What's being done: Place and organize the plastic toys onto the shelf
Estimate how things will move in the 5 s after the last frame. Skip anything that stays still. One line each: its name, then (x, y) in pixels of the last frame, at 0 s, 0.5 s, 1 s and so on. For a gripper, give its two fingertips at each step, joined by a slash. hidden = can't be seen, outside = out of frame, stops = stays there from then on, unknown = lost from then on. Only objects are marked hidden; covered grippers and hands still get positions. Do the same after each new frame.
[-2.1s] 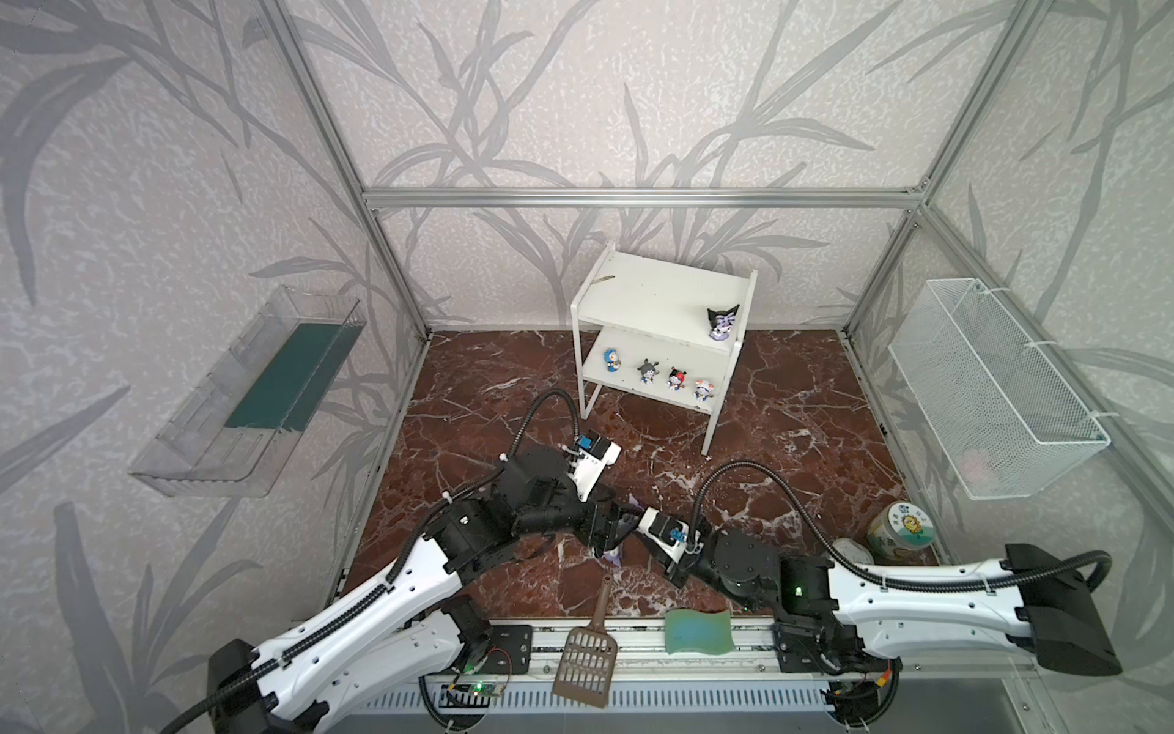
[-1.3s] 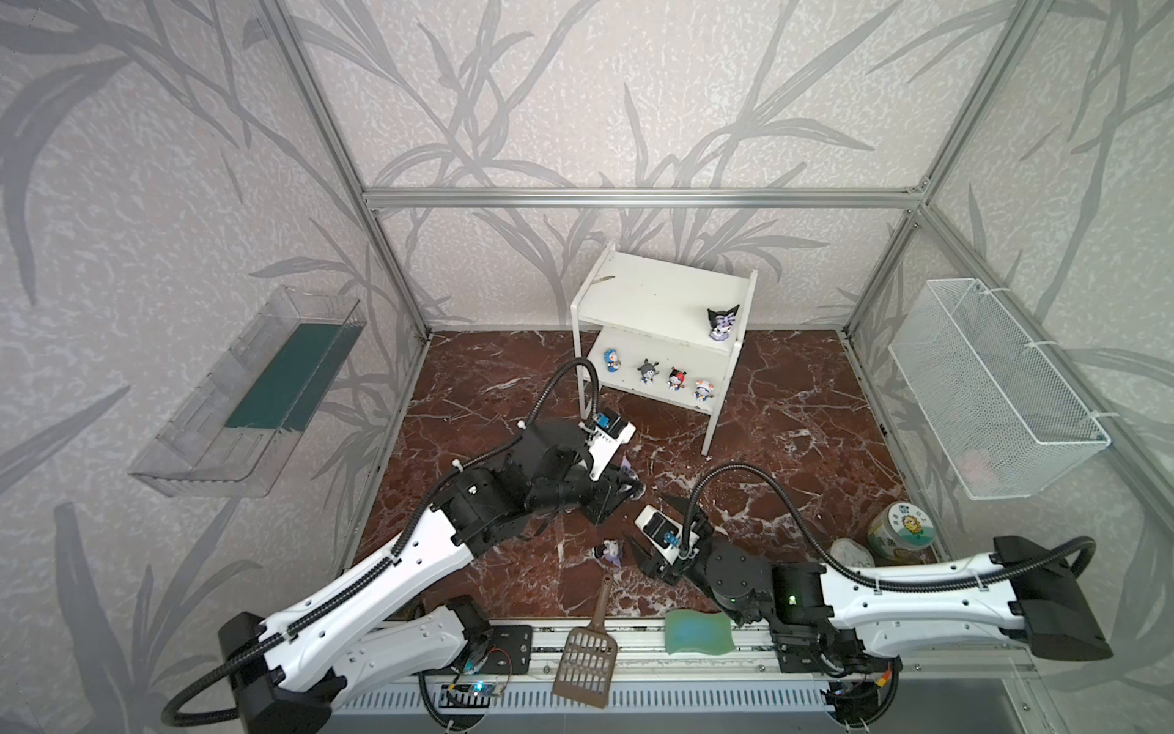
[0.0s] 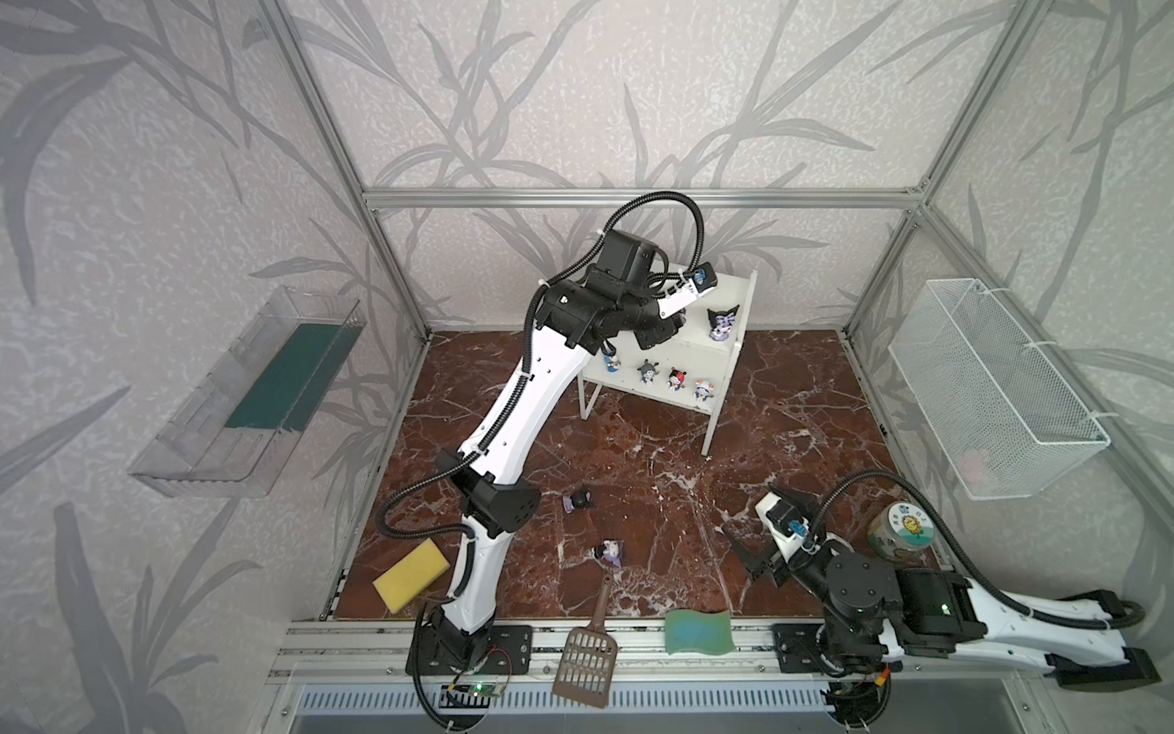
purple figurine: hidden (644, 356) (620, 389) (591, 427) stops
purple figurine with bow: (607, 552) (607, 552) (607, 552) (607, 552) (609, 542) (611, 524) (611, 501) (611, 501) (596, 486) (596, 484) (607, 497)
robot's left gripper: (678, 303)/(686, 322) (682, 303)/(691, 324) (678, 298)/(690, 322) (556, 326)/(605, 371) (500, 430)/(554, 454) (490, 447)/(544, 470) (497, 450)/(549, 474) (508, 451)/(558, 477) (502, 457)/(552, 485) (512, 456)/(560, 483) (540, 472)/(584, 494)
robot's right gripper: (723, 526)/(765, 486) (723, 524)/(766, 485) (717, 526)/(759, 487) (675, 544)/(708, 503) (606, 561)/(629, 527) (609, 548)/(636, 519) (618, 503)/(647, 480) (608, 522)/(626, 512) (582, 500)/(605, 490) (597, 495)/(605, 490) (621, 513)/(628, 506)

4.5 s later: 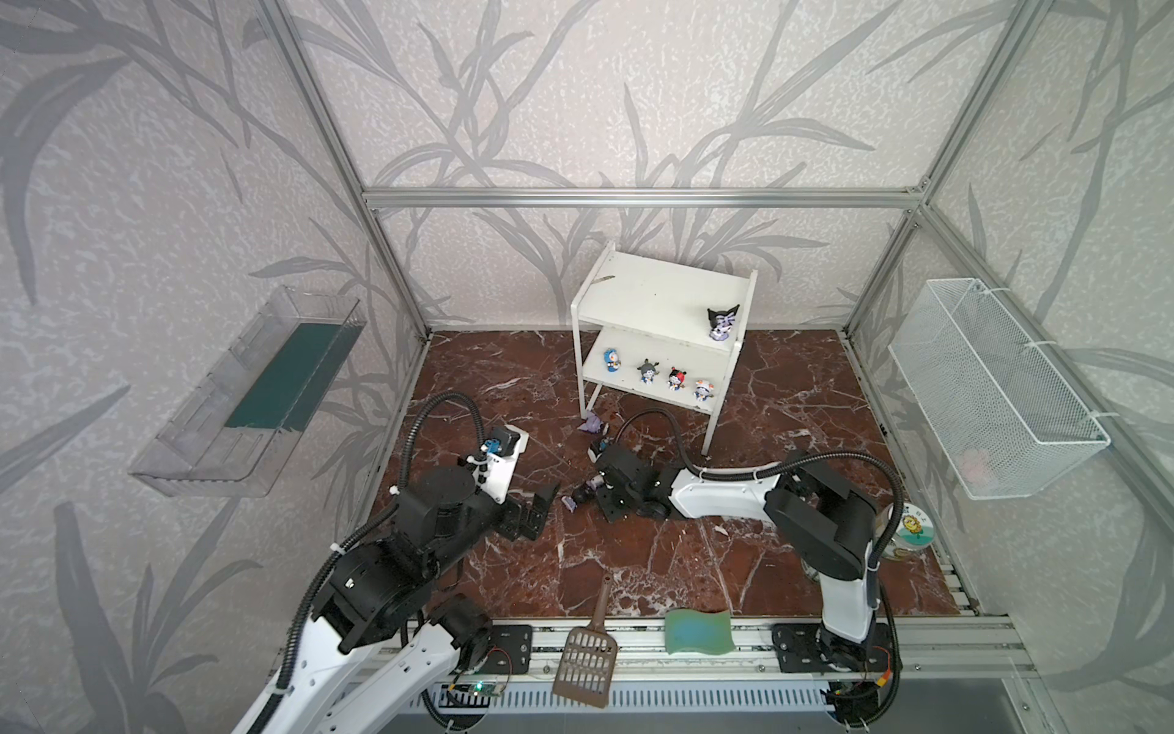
purple figurine with bow: (596, 484) (607, 497) (618, 509) (622, 499) (624, 494) (630, 466) (652, 397) (681, 327) (687, 321) stops
robot's left gripper: (512, 456)/(560, 483) (541, 472)/(584, 494) (586, 486)/(620, 499) (615, 491)/(633, 497) (621, 496)/(631, 500) (623, 490)/(631, 493) (654, 381)/(665, 391) (681, 321)/(690, 334) (686, 317)/(695, 329) (681, 310)/(693, 329) (667, 308)/(688, 340)
robot's right gripper: (597, 495)/(605, 490) (621, 513)/(628, 506) (614, 522)/(619, 511) (620, 513)/(627, 502) (620, 509)/(628, 499) (614, 517)/(637, 486) (691, 522)/(728, 477) (732, 522)/(772, 479) (738, 520)/(779, 478) (737, 519)/(779, 478) (728, 522)/(770, 480)

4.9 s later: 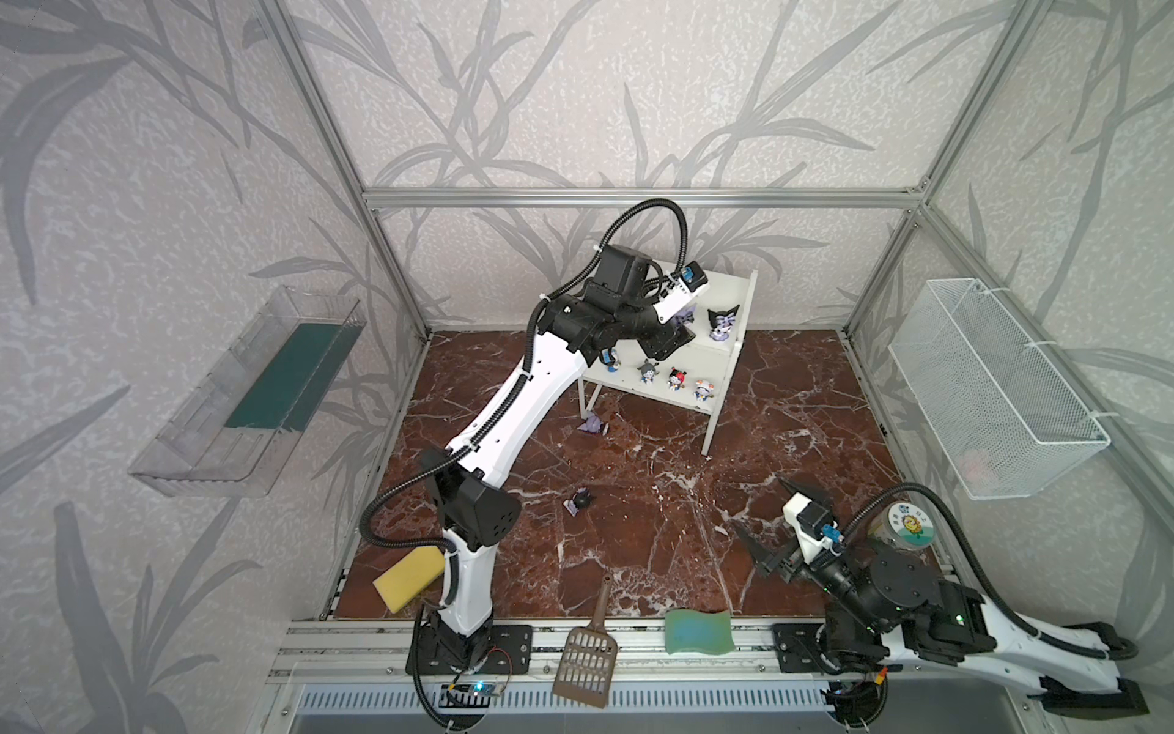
black-eared white and purple figurine: (578, 501) (578, 501) (578, 501) hidden hidden hidden hidden hidden hidden hidden (616, 523)
robot's left gripper: (673, 307)/(692, 335) (617, 322)/(651, 364) (500, 421)/(554, 441) (454, 456)/(511, 471) (453, 462)/(511, 479) (459, 462)/(516, 481) (461, 463)/(517, 482) (467, 464)/(522, 485) (469, 462)/(524, 484) (475, 464)/(529, 488) (543, 486)/(575, 534)
robot's right gripper: (732, 520)/(774, 479) (685, 536)/(720, 490) (585, 523)/(610, 501) (557, 527)/(586, 519) (531, 500)/(565, 493) (540, 501)/(568, 492) (548, 489)/(579, 481) (574, 490)/(604, 482) (551, 487)/(576, 479) (578, 493)/(590, 487) (606, 520)/(610, 514)

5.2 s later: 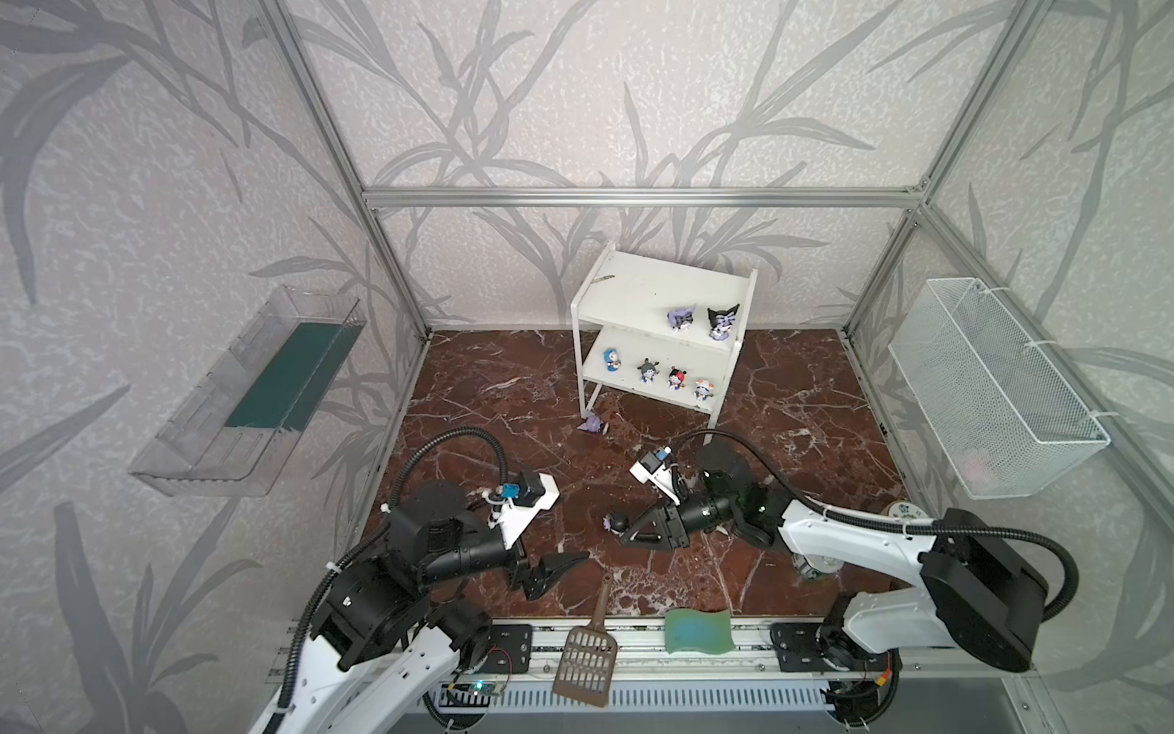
black-eared white and purple figurine: (616, 523) (629, 537) (637, 549) (640, 556) (642, 557) hidden hidden hidden hidden hidden (635, 521)
robot's left gripper: (569, 503)/(589, 557) (612, 514)/(619, 577) (635, 517)/(637, 573) (647, 533)/(645, 575) (650, 544)/(648, 572) (644, 541)/(643, 563) (631, 422)/(632, 441) (634, 316)/(633, 334) (634, 386)/(633, 406) (627, 477)/(628, 499) (627, 504)/(628, 526)
robot's right gripper: (620, 541)/(621, 536) (642, 554)/(637, 549) (653, 571)/(646, 566) (652, 574)/(646, 569) (653, 575)/(646, 571) (661, 580)/(647, 566) (680, 560)/(693, 523) (701, 546)/(724, 509) (684, 515)/(707, 471) (640, 543)/(653, 490) (623, 525)/(636, 485)

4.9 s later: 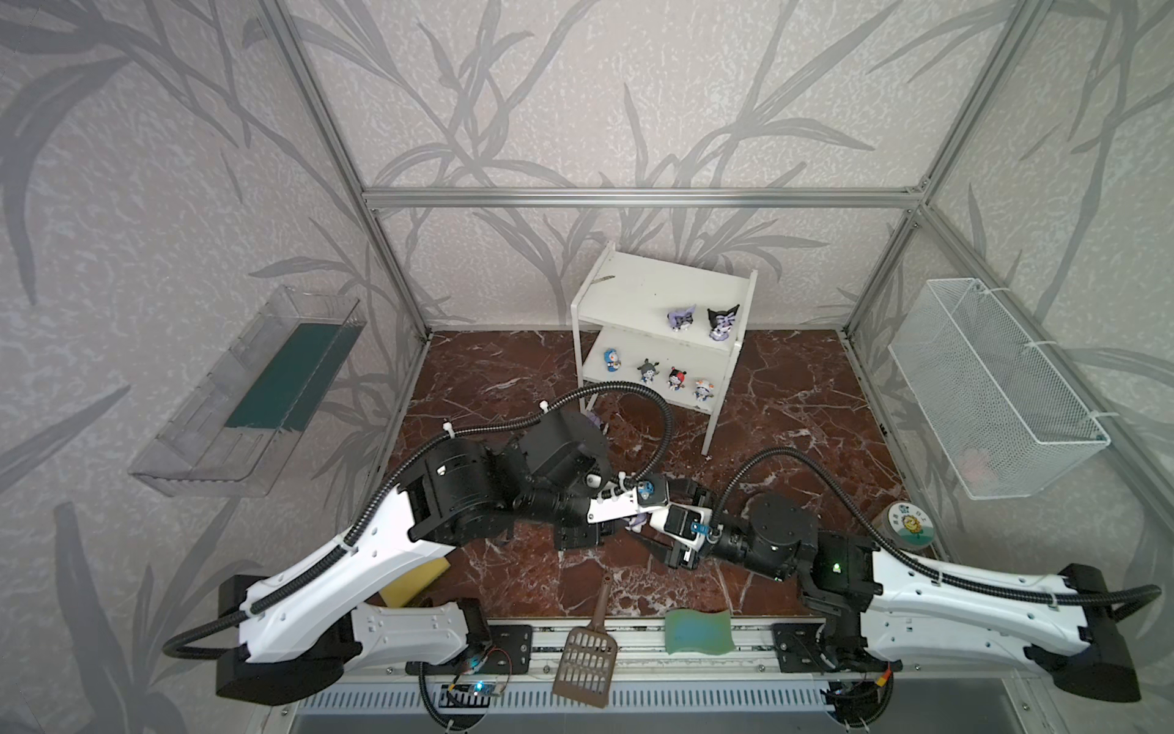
black-eared white and purple figurine: (635, 521) hidden hidden hidden hidden (670, 510) (675, 510) (664, 493) (648, 428) (639, 349) (634, 298)
robot's left gripper: (628, 504)/(628, 526) (638, 501)/(639, 523) (642, 504)/(643, 526) (644, 507)/(646, 528) (631, 484)/(637, 544) (644, 455)/(661, 511) (673, 486)/(677, 516) (679, 484)/(681, 503) (660, 381)/(664, 392) (644, 323)/(647, 332) (643, 276)/(645, 284)
robot's right gripper: (624, 526)/(639, 481) (622, 527)/(630, 499) (629, 528)/(635, 503) (633, 524)/(638, 506) (644, 510)/(651, 494) (650, 522)/(655, 505) (657, 519)/(662, 502) (657, 516)/(663, 498) (681, 521)/(704, 476) (697, 523)/(722, 480) (709, 509)/(737, 464)

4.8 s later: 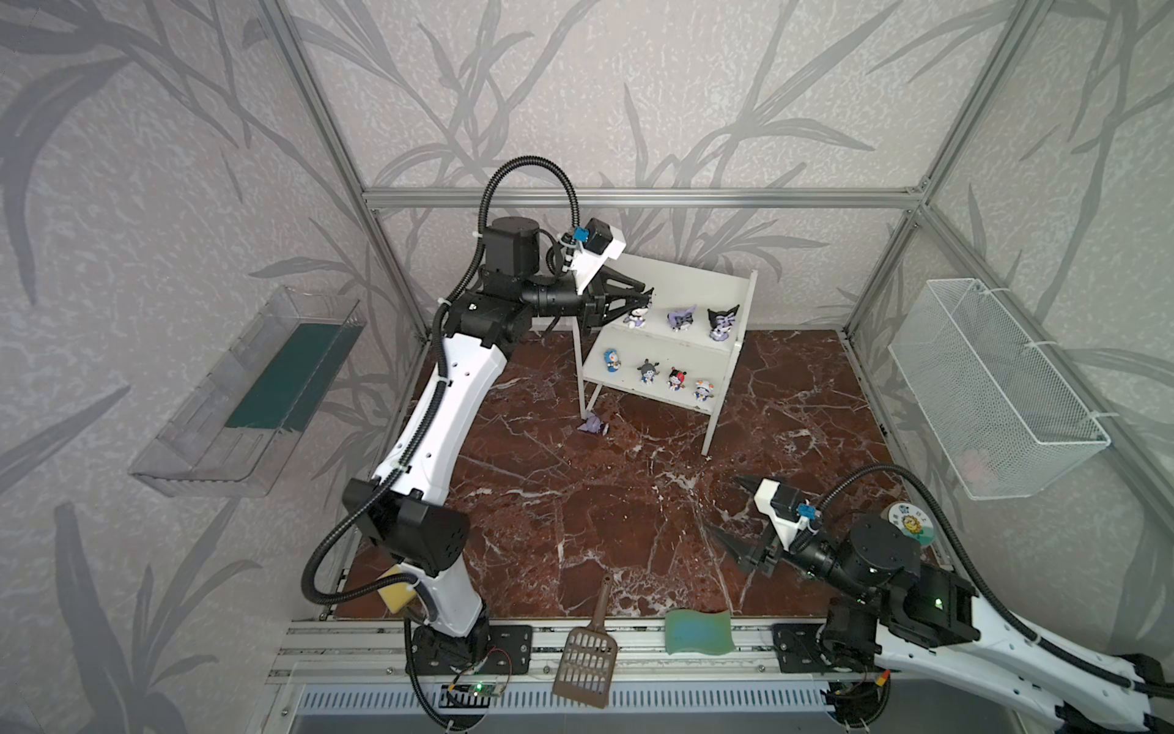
black-eared white and purple figurine: (637, 310) (631, 279) (641, 293) stops
robot's left gripper: (644, 289)/(646, 298) (636, 264)/(638, 271) (646, 272)/(646, 279) (652, 286)/(653, 294) (651, 290)/(655, 307) (644, 276)/(655, 316) (580, 314)/(612, 353) (514, 400)/(561, 434) (509, 426)/(555, 456) (510, 433)/(556, 464) (511, 435)/(556, 467)
robot's right gripper: (704, 519)/(730, 475) (710, 496)/(740, 452) (715, 481)/(745, 441) (719, 484)/(749, 444) (718, 486)/(747, 446) (713, 489)/(741, 448) (641, 527)/(661, 492) (584, 479)/(611, 454) (580, 447)/(610, 429) (573, 450)/(602, 431) (555, 462)/(581, 438)

